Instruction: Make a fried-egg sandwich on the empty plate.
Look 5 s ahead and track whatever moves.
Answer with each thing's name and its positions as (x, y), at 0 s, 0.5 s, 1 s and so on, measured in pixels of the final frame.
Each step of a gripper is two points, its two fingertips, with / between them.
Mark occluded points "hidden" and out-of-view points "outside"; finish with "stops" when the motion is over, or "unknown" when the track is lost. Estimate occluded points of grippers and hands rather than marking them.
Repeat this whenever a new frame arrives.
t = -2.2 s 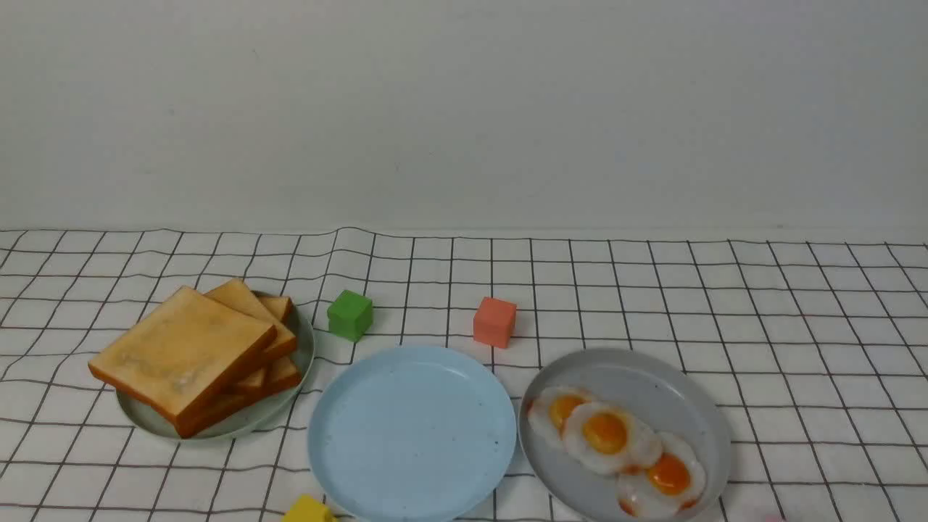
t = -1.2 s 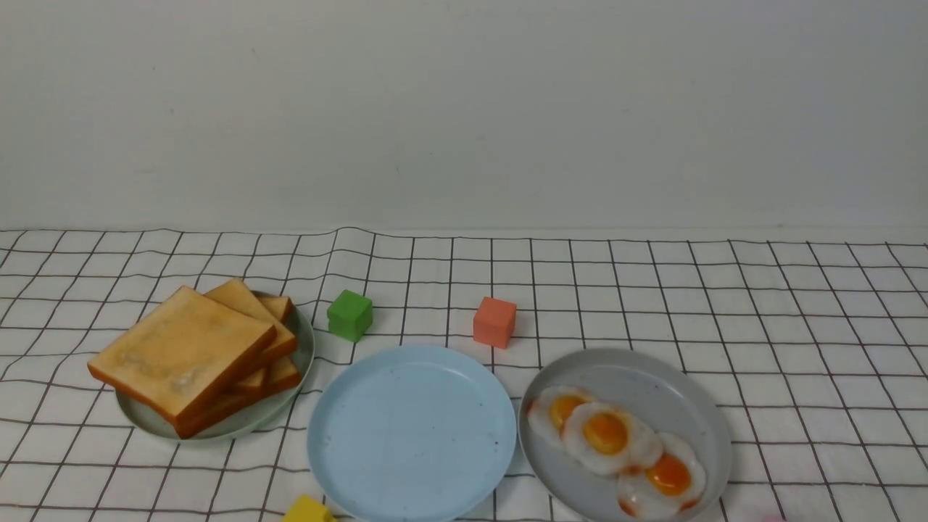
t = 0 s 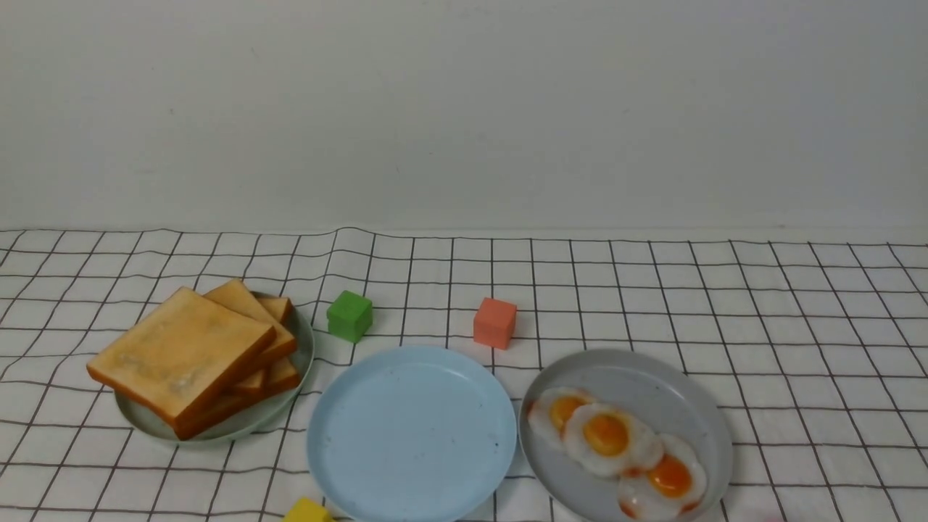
toast slice: (181, 352) (181, 352) (181, 352) (181, 352) (181, 352) (181, 352) (191, 347) (196, 342) (331, 391) (413, 419) (414, 420)
robot's left gripper: outside outside (104, 391)/(136, 365) (20, 379)/(49, 352) (50, 389)/(97, 347) (80, 376)/(123, 337) (103, 359)/(129, 331) (112, 331)/(116, 327) (235, 249)/(238, 248) (370, 362)/(373, 361) (366, 359)/(371, 358)
robot's right gripper: outside outside (803, 321)/(836, 324) (629, 387)/(650, 376) (626, 392)/(647, 381) (630, 413)/(650, 401) (634, 429)/(652, 417) (637, 443)/(655, 430) (637, 444)/(655, 431) (630, 424)/(646, 407) (627, 423)/(642, 405)

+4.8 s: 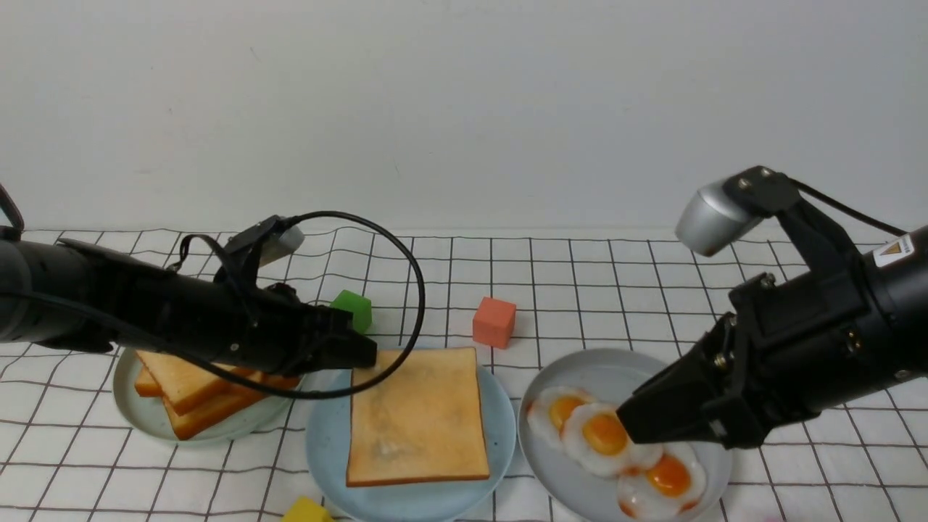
fried egg: (610, 438) (610, 438) (610, 438) (610, 438) (610, 438) (610, 438) (609, 439) (625, 402) (442, 400) (405, 404) (404, 409)
robot's left gripper: (370, 356)/(373, 355) (352, 361)/(376, 357) (299, 277)/(346, 279) (347, 414)/(347, 414) (295, 452)/(295, 452) (288, 460)/(288, 460) (287, 464)/(287, 464) (211, 477)/(212, 477) (63, 504)/(65, 506) (64, 490)/(68, 492) (232, 361)/(237, 361)
robot's right gripper: (627, 423)/(642, 405) (626, 424)/(641, 406) (637, 380)/(656, 365) (691, 376)/(711, 358) (608, 395)/(621, 377) (606, 413)/(618, 395) (609, 420)/(611, 416) (629, 369)/(629, 369) (428, 358)/(430, 357) (409, 364)/(438, 344) (637, 171)/(637, 170)

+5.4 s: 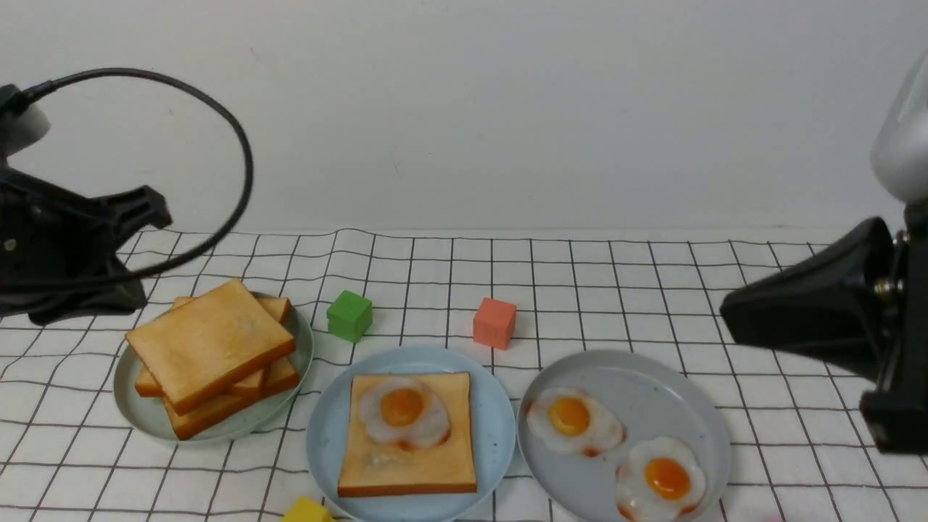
toast slice: (210, 344) (210, 344) (210, 344) (210, 344) (289, 359) (369, 375) (415, 392) (412, 412) stops
robot's left gripper: (132, 295)/(136, 293) (109, 347)/(134, 325) (142, 361)/(169, 337) (148, 371)/(173, 349) (145, 361)/(160, 349) (239, 307)/(252, 301) (357, 390)/(370, 388) (354, 401)/(367, 398) (324, 405)/(361, 400) (345, 316)/(361, 314) (140, 454)/(140, 454)
robot's right gripper: (730, 317)/(731, 316) (662, 346)/(663, 339) (660, 346)/(661, 334) (659, 348)/(661, 331) (658, 352)/(661, 331) (662, 385)/(664, 359) (663, 389)/(664, 359) (664, 398)/(665, 364) (662, 382)/(665, 345) (860, 350)/(861, 349) outside

